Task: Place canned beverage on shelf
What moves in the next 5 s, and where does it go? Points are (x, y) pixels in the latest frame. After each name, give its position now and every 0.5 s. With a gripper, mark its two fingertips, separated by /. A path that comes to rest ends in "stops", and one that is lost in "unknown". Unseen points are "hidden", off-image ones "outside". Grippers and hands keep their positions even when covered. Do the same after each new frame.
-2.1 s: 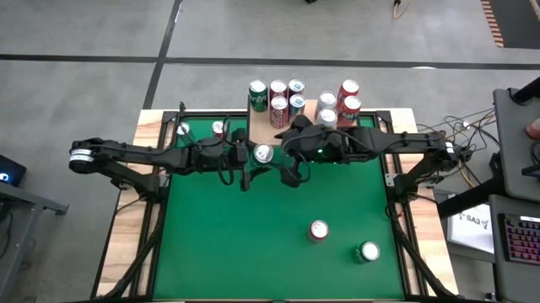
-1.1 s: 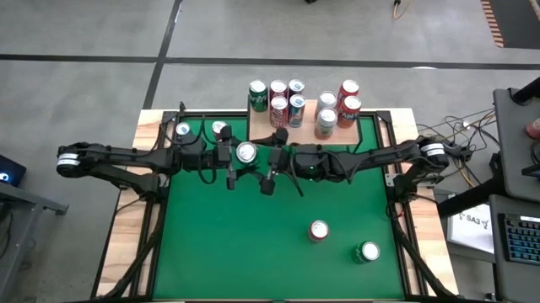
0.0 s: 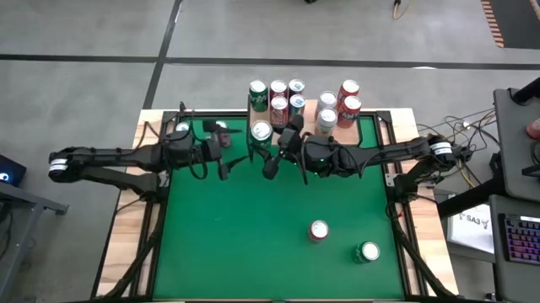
green soda can: (262, 136) (261, 130) (262, 129) (262, 129) (262, 129) (263, 126) stops
robot's left gripper: (243, 132)/(248, 156) (218, 121)/(227, 144) (202, 118)/(213, 141) stops
robot's right gripper: (252, 141)/(262, 124) (251, 133)/(264, 122) (253, 129)/(267, 121) (254, 129)/(268, 121) (254, 128)/(268, 121) (255, 125)/(271, 118) (256, 124)/(273, 117) (256, 124)/(273, 116) (256, 123)/(273, 115) stops

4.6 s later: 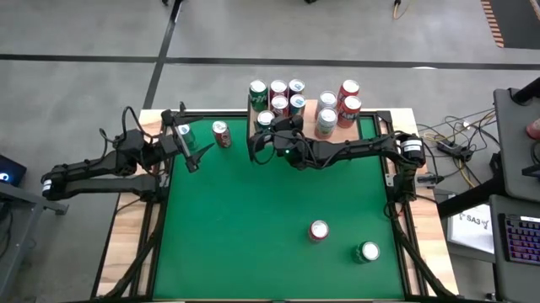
robot's right gripper: (255, 121)/(273, 113) (254, 119)/(272, 111) (243, 128)/(260, 113) (257, 127)/(263, 118) (277, 127)/(277, 127) (273, 125)/(273, 125) (271, 125)/(271, 125) (272, 126)/(272, 126) (266, 126)/(266, 126) (265, 123)/(265, 123) (262, 123)/(262, 122)

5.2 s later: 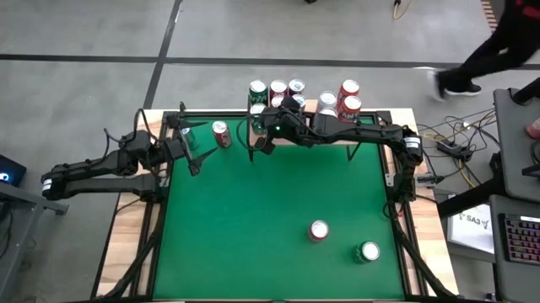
robot's right gripper: (264, 119)/(264, 119) (265, 117)/(265, 117) (263, 118)/(263, 118) (262, 118)/(262, 118) (259, 118)/(259, 118) (259, 114)/(259, 114) (259, 112)/(259, 112) (257, 113)/(257, 113) (257, 136)/(257, 136) (272, 179)/(272, 179) (306, 211)/(306, 211)

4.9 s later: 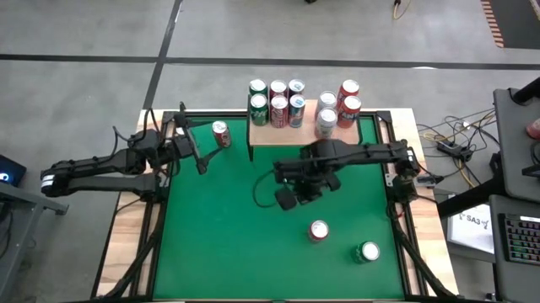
red soda can: (317, 231) (317, 231) (317, 231) (317, 231) (317, 231) (317, 231) (317, 232) (310, 227) (284, 205) (274, 189) (279, 181)
robot's left gripper: (216, 122)/(225, 145) (216, 121)/(225, 144) (215, 121)/(225, 144) (215, 121)/(225, 144) (215, 121)/(225, 144) (215, 121)/(225, 144) (215, 121)/(225, 144) (215, 121)/(225, 144) (226, 137)/(228, 162) (236, 154)/(234, 180) (262, 165)/(258, 191)
robot's right gripper: (302, 205)/(302, 205) (321, 230)/(321, 230) (321, 228)/(322, 227) (309, 233)/(324, 225) (313, 234)/(332, 224) (309, 234)/(327, 225) (308, 235)/(327, 225) (309, 234)/(324, 227) (284, 213)/(298, 204) (276, 195)/(290, 184) (281, 189)/(295, 176)

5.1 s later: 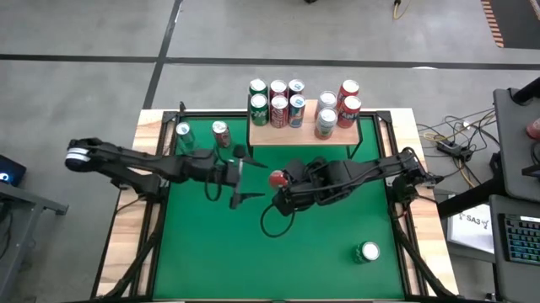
red soda can: (281, 180) (282, 180) (283, 181) (283, 180) (278, 178) (272, 177) (265, 175) (268, 177) (268, 178) (277, 174) (302, 162)
robot's left gripper: (267, 169)/(264, 193) (284, 170)/(283, 194) (288, 173)/(288, 195) (289, 174)/(288, 192) (285, 171)/(285, 190) (261, 162)/(262, 182) (266, 166)/(266, 186) (274, 171)/(275, 191) (274, 172)/(274, 192) stops
robot's right gripper: (284, 188)/(297, 175) (286, 186)/(299, 174) (285, 187)/(299, 175) (284, 188)/(300, 174) (291, 178)/(307, 161) (304, 199)/(321, 177) (288, 208)/(306, 187) (273, 200)/(290, 179) (265, 189)/(282, 169) (261, 182)/(274, 167) (271, 175)/(285, 159)

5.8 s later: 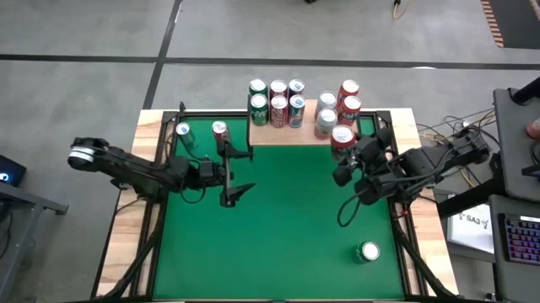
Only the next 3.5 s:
red soda can: (342, 143) (342, 146) (341, 145) (345, 141) (354, 140) (353, 138) (350, 136) (350, 132)
robot's left gripper: (254, 156)/(256, 183) (236, 141)/(241, 168) (233, 133)/(239, 159) (227, 120)/(239, 144) (222, 107)/(236, 129) (223, 94)/(240, 115) stops
robot's right gripper: (332, 147)/(347, 134) (338, 149)/(350, 137) (331, 151)/(341, 137) (335, 144)/(346, 132) (346, 141)/(359, 131) (346, 138)/(359, 130) (341, 135)/(356, 128) (341, 131)/(356, 125)

